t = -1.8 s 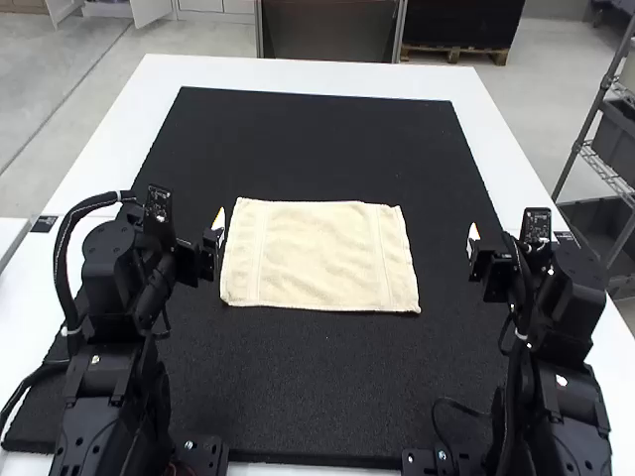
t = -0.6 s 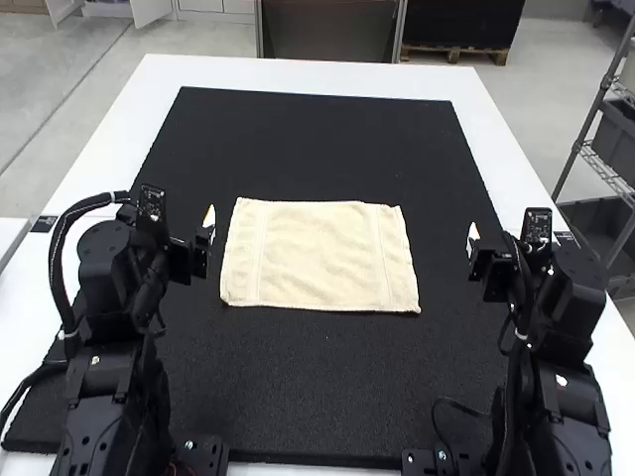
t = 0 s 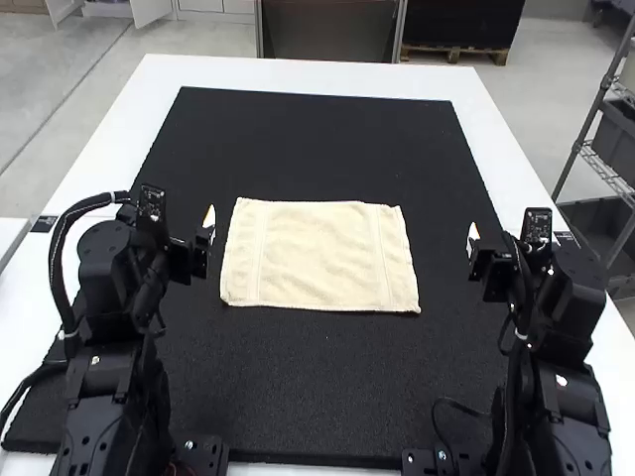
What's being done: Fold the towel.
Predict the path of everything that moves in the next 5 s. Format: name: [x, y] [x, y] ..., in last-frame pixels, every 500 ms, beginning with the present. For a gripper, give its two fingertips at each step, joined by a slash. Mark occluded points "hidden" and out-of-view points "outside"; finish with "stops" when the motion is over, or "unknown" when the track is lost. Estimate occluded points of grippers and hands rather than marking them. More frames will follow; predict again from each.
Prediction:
robot's left gripper: [160, 200]/[209, 210] [142, 172]/[196, 176] [130, 138]/[185, 138] [141, 154]/[190, 149] [149, 167]/[195, 163] [181, 194]/[222, 192] [188, 203]/[226, 202] [194, 185]/[230, 189] [205, 197]/[238, 200] [212, 200]/[244, 202] [215, 202]/[245, 205]
robot's right gripper: [475, 227]/[525, 223] [483, 209]/[536, 204] [491, 173]/[544, 172] [477, 172]/[520, 174] [456, 202]/[495, 201] [427, 196]/[462, 187] [417, 202]/[451, 192] [414, 202]/[446, 193] [402, 199]/[433, 189] [396, 194]/[426, 184] [395, 192]/[424, 183]

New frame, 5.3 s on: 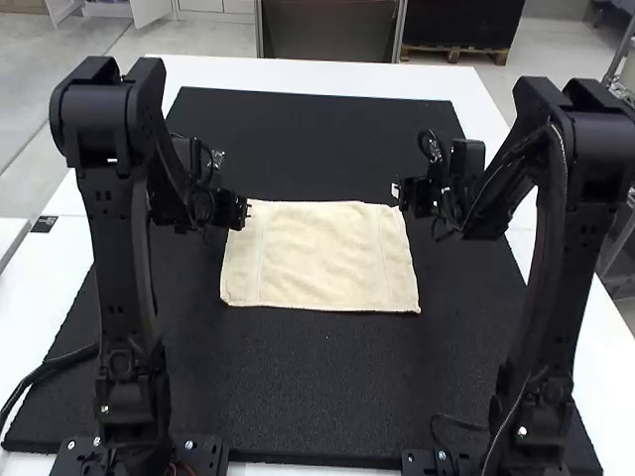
robot's left gripper: [221, 203]/[250, 206] [225, 207]/[254, 210] [225, 204]/[254, 208] [225, 204]/[254, 208] [226, 205]/[254, 208] [226, 208]/[254, 211] [229, 208]/[251, 211] [231, 205]/[252, 208] [229, 208]/[254, 211] [237, 208]/[246, 209] [241, 209]/[241, 209]
robot's right gripper: [394, 184]/[424, 175] [387, 194]/[416, 186] [386, 198]/[414, 190] [384, 199]/[412, 192] [383, 202]/[410, 196] [381, 207]/[409, 200] [379, 207]/[406, 201] [380, 207]/[405, 200] [379, 207]/[406, 200] [383, 206]/[404, 201] [389, 204]/[393, 204]

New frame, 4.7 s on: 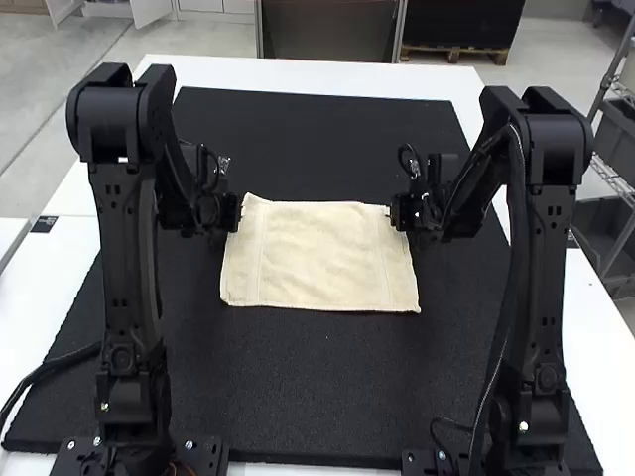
robot's left gripper: [240, 209]/[242, 209] [242, 209]/[242, 209] [243, 204]/[243, 204] [241, 203]/[241, 203] [238, 198]/[238, 198] [238, 198]/[238, 198] [236, 198]/[236, 198] [236, 203]/[236, 203] [232, 209]/[232, 209] [229, 212]/[229, 212] [226, 228]/[226, 228]
robot's right gripper: [386, 205]/[402, 201] [391, 203]/[391, 203] [389, 205]/[389, 205] [392, 193]/[392, 193] [401, 193]/[401, 193] [408, 195]/[408, 195] [409, 198]/[409, 198] [411, 196]/[411, 196] [412, 197]/[412, 197] [413, 207]/[413, 207] [422, 223]/[422, 223]

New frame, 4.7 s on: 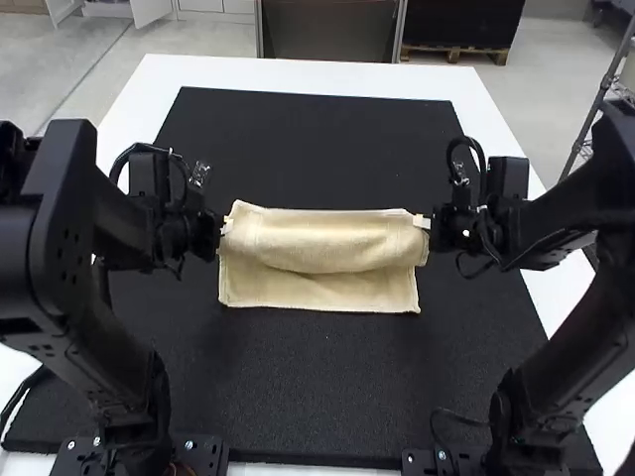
cream towel: [320, 259] [321, 264] [321, 269] [321, 276] [321, 280] [321, 282] stops
robot's left gripper: [229, 222]/[229, 222] [226, 229]/[226, 229] [225, 241]/[225, 241] [224, 249]/[224, 249] [224, 257]/[224, 257] [225, 265]/[225, 265] [217, 265]/[227, 270] [211, 263]/[230, 273] [206, 260]/[231, 273] stops
robot's right gripper: [417, 214]/[417, 214] [422, 229]/[422, 229] [422, 231]/[422, 231] [419, 251]/[419, 251] [418, 256]/[418, 256] [417, 261]/[417, 261] [415, 263]/[427, 259] [408, 266]/[435, 257] [397, 276]/[423, 266] [395, 277]/[421, 266] [407, 273]/[433, 263]

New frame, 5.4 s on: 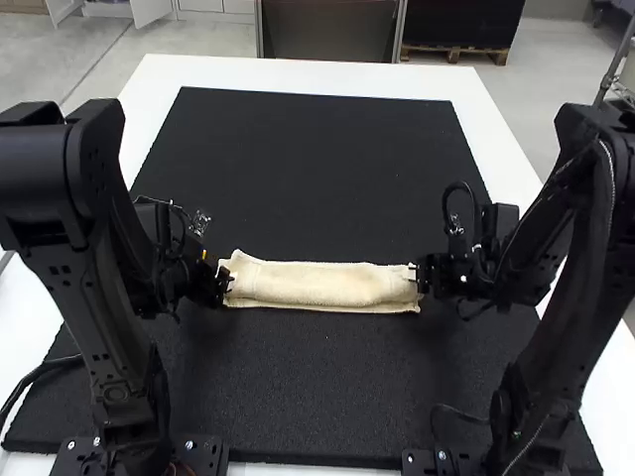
cream towel: [319, 285] [319, 285] [319, 285] [319, 285] [319, 285] [318, 285] [317, 285] [316, 283] [314, 280] [311, 277] [305, 274]
robot's left gripper: [203, 258]/[233, 273] [203, 258]/[234, 273] [203, 258]/[234, 273] [203, 262]/[234, 277] [203, 262]/[234, 277] [203, 261]/[234, 277] [203, 261]/[234, 277] [198, 252]/[232, 268] [192, 250]/[226, 264] [193, 249]/[227, 264] [185, 233]/[221, 245]
robot's right gripper: [406, 270]/[432, 262] [413, 258]/[437, 256] [411, 267]/[433, 269] [406, 272]/[428, 274] [399, 275]/[420, 275] [399, 281]/[411, 281] [404, 285]/[404, 285] [403, 282]/[403, 282] [402, 269]/[402, 269] [392, 252]/[392, 252] [361, 241]/[361, 241]

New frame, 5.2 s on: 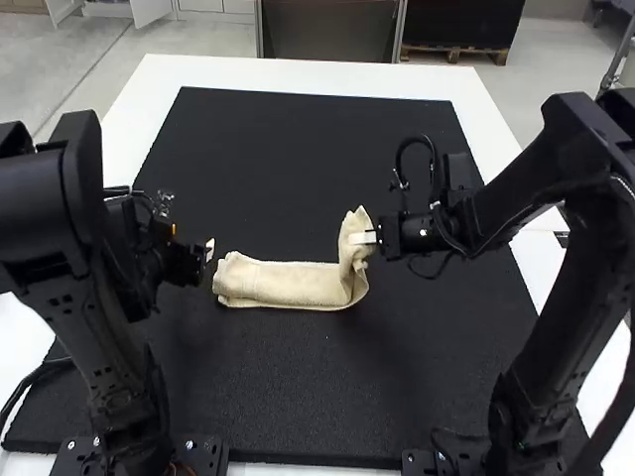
cream towel: [301, 273] [288, 273] [279, 274] [274, 273] [272, 270] [269, 268] [267, 271] stops
robot's left gripper: [172, 233]/[209, 241] [169, 233]/[207, 240] [169, 233]/[207, 240] [169, 227]/[207, 236] [170, 228]/[208, 237] [170, 228]/[208, 236] [170, 228]/[208, 236] [169, 229]/[207, 236] [162, 218]/[201, 226] stops
robot's right gripper: [352, 235]/[352, 235] [316, 236]/[316, 236] [290, 245]/[290, 245] [277, 243]/[277, 243] [263, 236]/[263, 236] [257, 233]/[257, 233] [252, 238]/[255, 235] [245, 240]/[259, 227] [251, 235]/[254, 232] [250, 245]/[250, 245] [247, 256]/[247, 256]

